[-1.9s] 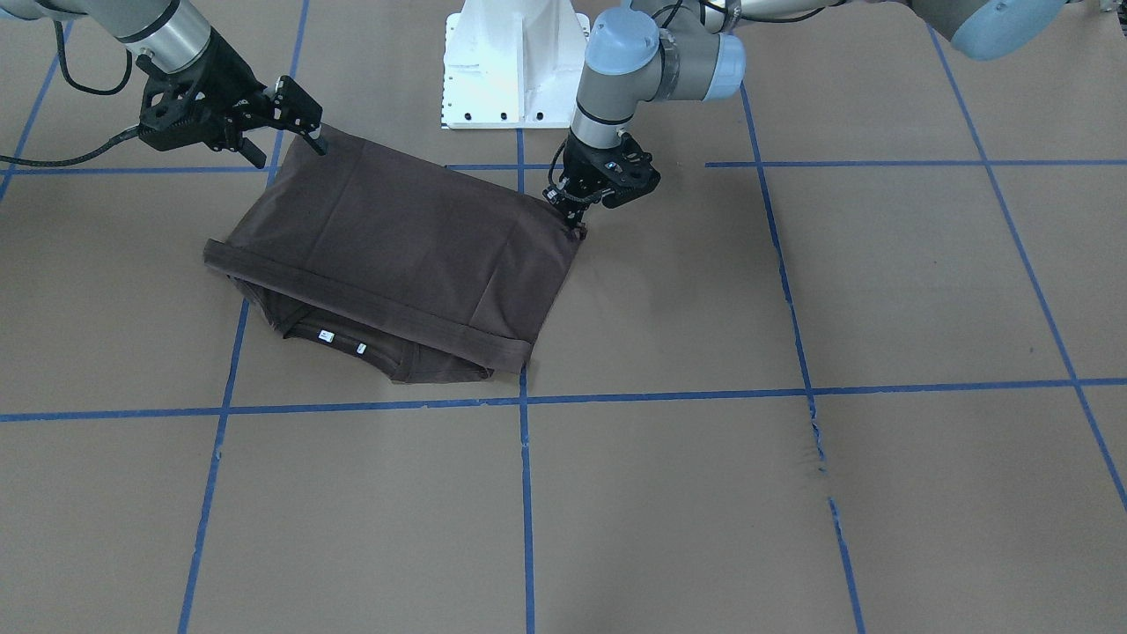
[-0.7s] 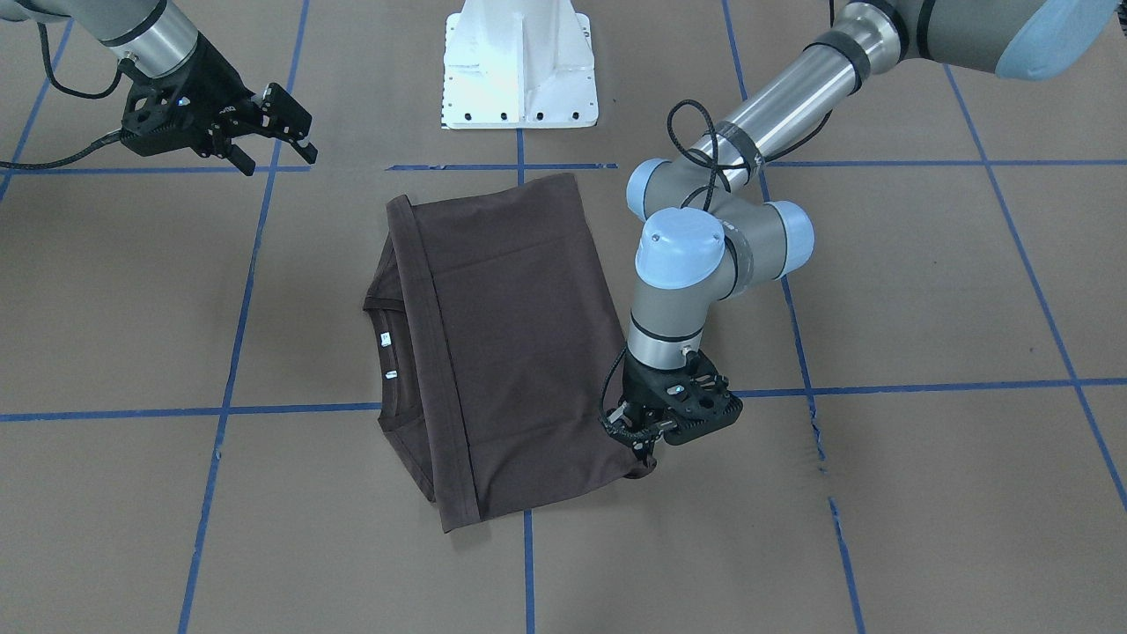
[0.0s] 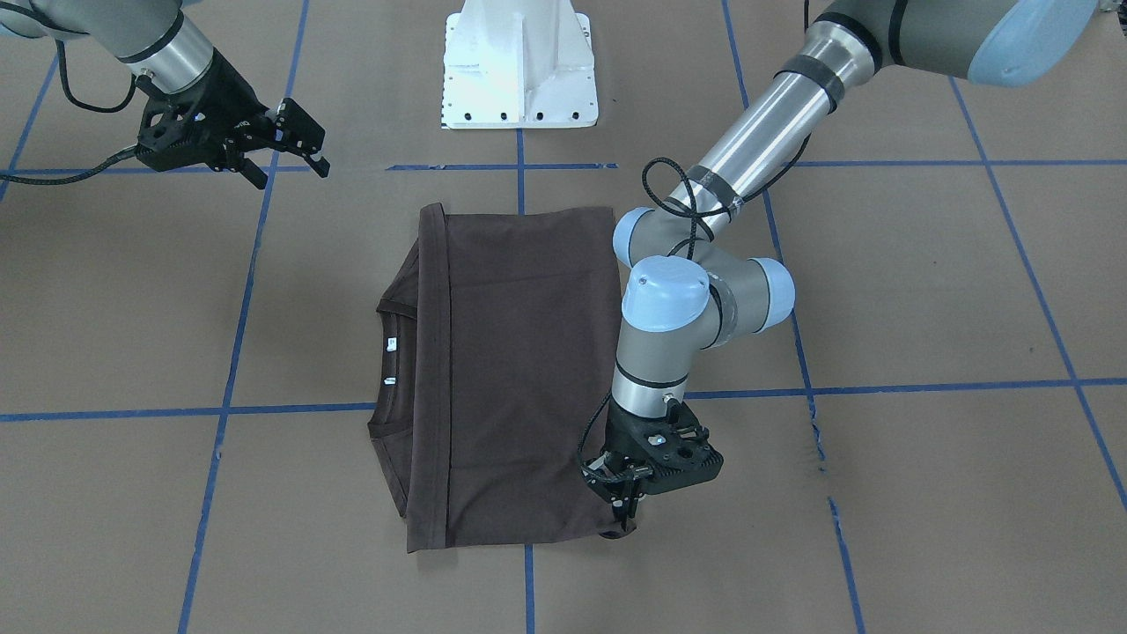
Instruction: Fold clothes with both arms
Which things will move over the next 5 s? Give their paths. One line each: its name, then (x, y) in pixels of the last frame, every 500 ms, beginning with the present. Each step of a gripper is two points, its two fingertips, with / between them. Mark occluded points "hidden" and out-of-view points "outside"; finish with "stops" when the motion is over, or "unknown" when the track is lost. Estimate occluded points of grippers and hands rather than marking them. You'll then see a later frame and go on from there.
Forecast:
robot's left gripper: (625, 515)/(619, 517) (680, 522)/(620, 535) (696, 441)/(626, 450) (668, 361)/(598, 364) (666, 353)/(596, 356) (666, 352)/(597, 355) (664, 350)/(596, 354) (658, 346)/(591, 350) stops
robot's right gripper: (326, 174)/(269, 185) (335, 189)/(277, 198) (406, 210)/(344, 210) (463, 230)/(403, 227) (456, 237)/(398, 231) (446, 237)/(388, 229) (437, 237)/(379, 230) (415, 244)/(356, 235) (421, 238)/(360, 231) (445, 226)/(385, 224) (449, 218)/(391, 217)

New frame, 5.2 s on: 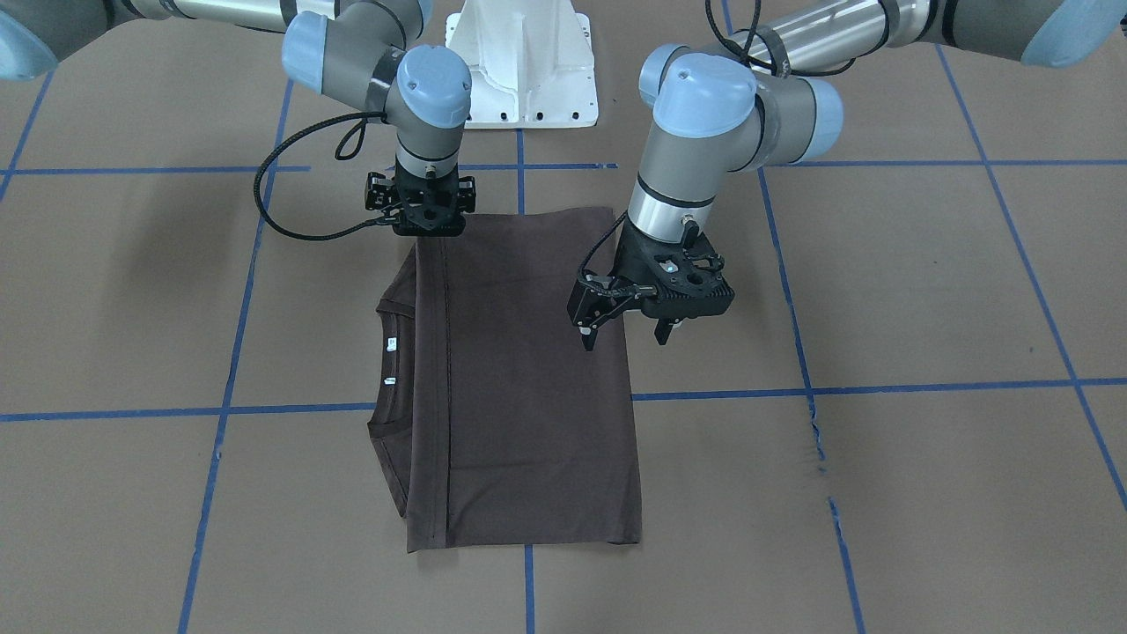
robot's left gripper: (656, 343)/(588, 347) (655, 343)/(588, 347) (655, 343)/(588, 347) (653, 342)/(586, 346) (653, 342)/(585, 346) (654, 336)/(587, 340) (662, 298)/(601, 300) (656, 281)/(595, 280) (651, 273)/(588, 270) stops
robot's right gripper: (447, 219)/(389, 218) (441, 221)/(384, 220) (435, 226)/(377, 223) (410, 236)/(351, 232) (360, 231)/(297, 228) (401, 253)/(335, 255) (425, 268)/(359, 275) (444, 338)/(378, 347) (427, 362)/(362, 373) (420, 367)/(356, 377) (413, 370)/(349, 380)

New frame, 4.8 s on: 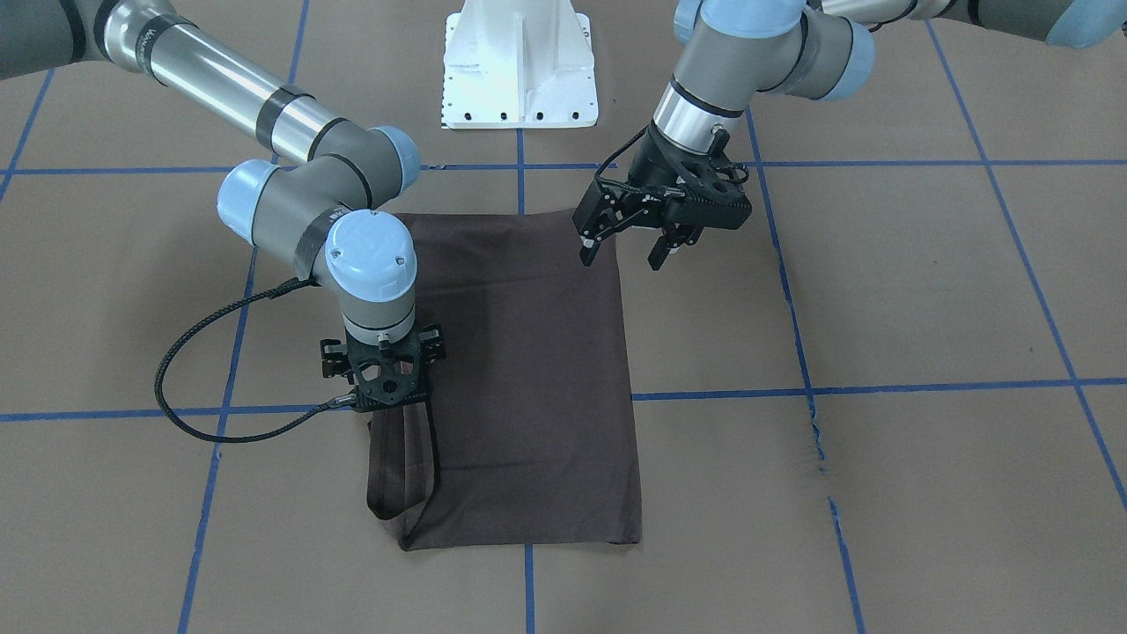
robot's left gripper: (649, 269)/(586, 263) (648, 268)/(585, 263) (648, 268)/(585, 263) (649, 250)/(596, 257) (635, 216)/(591, 233) (618, 209)/(577, 227) (606, 217)/(575, 230) (589, 222)/(587, 223) (583, 201)/(581, 201) stops
robot's right gripper: (419, 367)/(354, 378) (397, 379)/(331, 388) (365, 389)/(295, 399) (377, 332)/(305, 345) (395, 252)/(326, 260) (405, 236)/(338, 244) (406, 235)/(338, 243) (406, 235)/(339, 243) (434, 219)/(371, 215) (442, 213)/(390, 194) (429, 228)/(382, 204)

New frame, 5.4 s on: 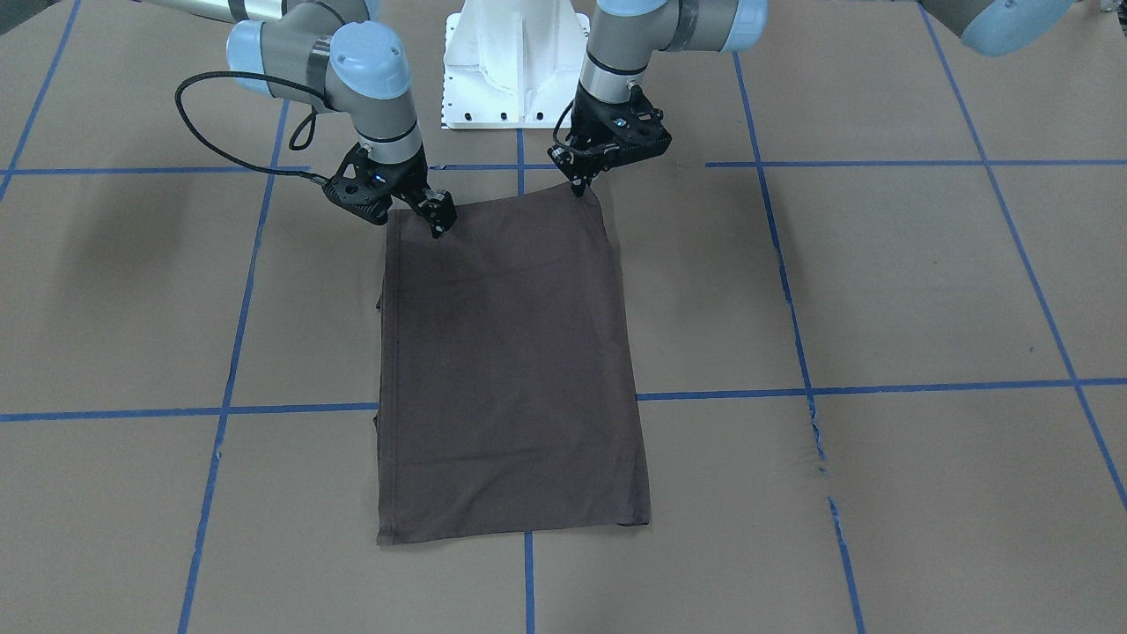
robot's right gripper: (437, 234)/(389, 209) (439, 237)/(392, 212) (437, 236)/(392, 212) (431, 234)/(402, 219) (426, 229)/(420, 225) (433, 227)/(432, 226) (439, 231)/(423, 223) (448, 235)/(406, 209) stops

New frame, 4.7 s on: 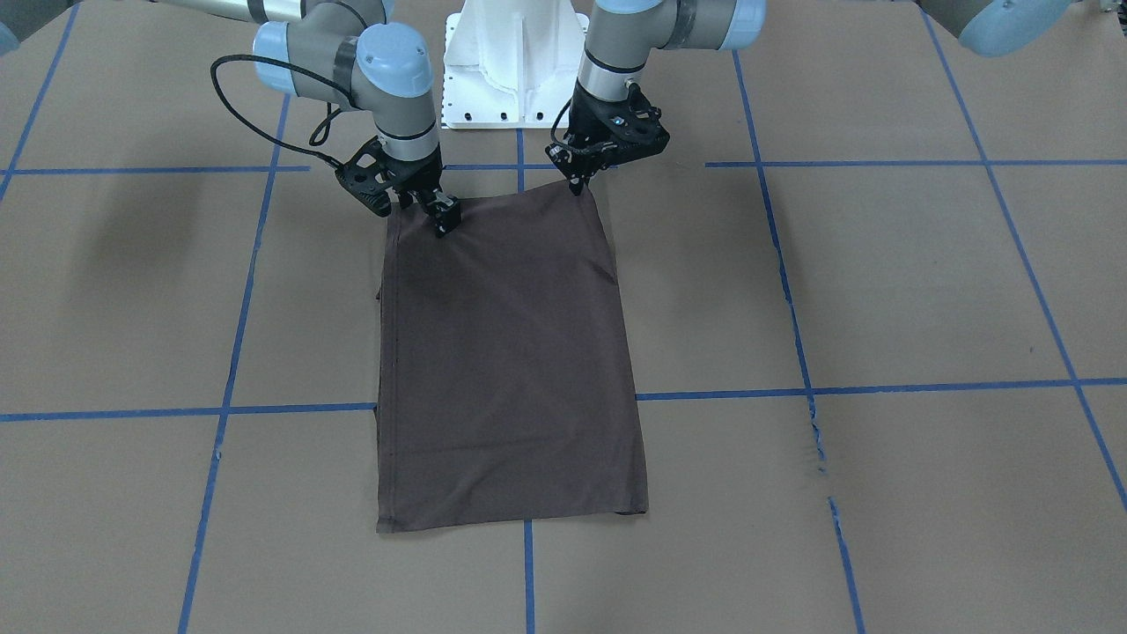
dark brown T-shirt: (505, 365) (505, 363) (505, 361) (507, 359) (508, 357) (511, 342) (519, 300) (524, 303) (529, 327) (530, 338) (530, 346)
robot's left gripper: (577, 194)/(575, 194) (577, 194)/(575, 194) (577, 194)/(575, 194) (577, 194)/(575, 194) (576, 193)/(574, 193) (572, 162)/(570, 162) (560, 111)/(558, 111) (572, 133)/(570, 133) (605, 208)/(603, 208) (620, 271)/(618, 272) (663, 386)/(635, 400)
robot's right gripper: (443, 234)/(406, 205) (440, 232)/(411, 209) (441, 231)/(416, 211) (435, 224)/(429, 220) (439, 219)/(438, 218) (438, 196)/(437, 195) (439, 162)/(438, 161) (435, 196)/(434, 195) (453, 279)/(451, 278) (472, 336)/(470, 334) (459, 425)/(430, 401)

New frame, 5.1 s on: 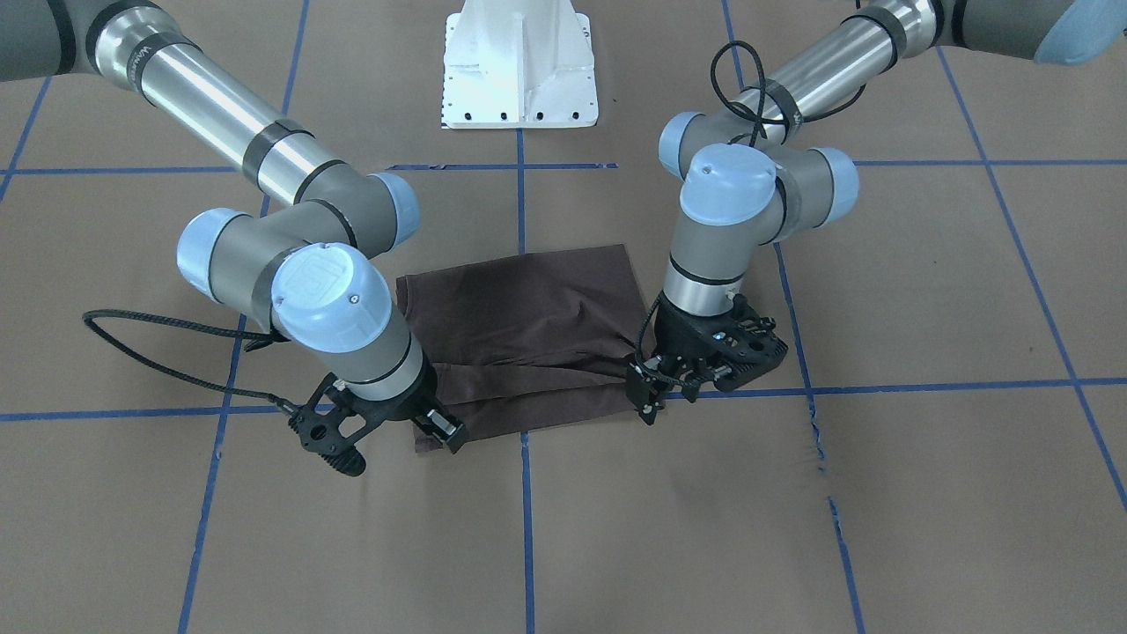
robot's left gripper: (681, 401)/(647, 418) (743, 418)/(686, 441) (766, 407)/(706, 425) (773, 404)/(713, 422) (782, 406)/(721, 423) (786, 405)/(725, 422) (785, 403)/(725, 420) (785, 402)/(724, 419) (806, 397)/(744, 411) (989, 387)/(914, 383) outside
robot's right gripper: (453, 438)/(417, 408) (467, 427)/(410, 390) (500, 342)/(437, 321) (539, 332)/(477, 320) (540, 344)/(480, 334) (531, 353)/(471, 343) (508, 381)/(446, 371) (470, 429)/(404, 420) (418, 478)/(342, 474) (218, 443)/(125, 448) outside

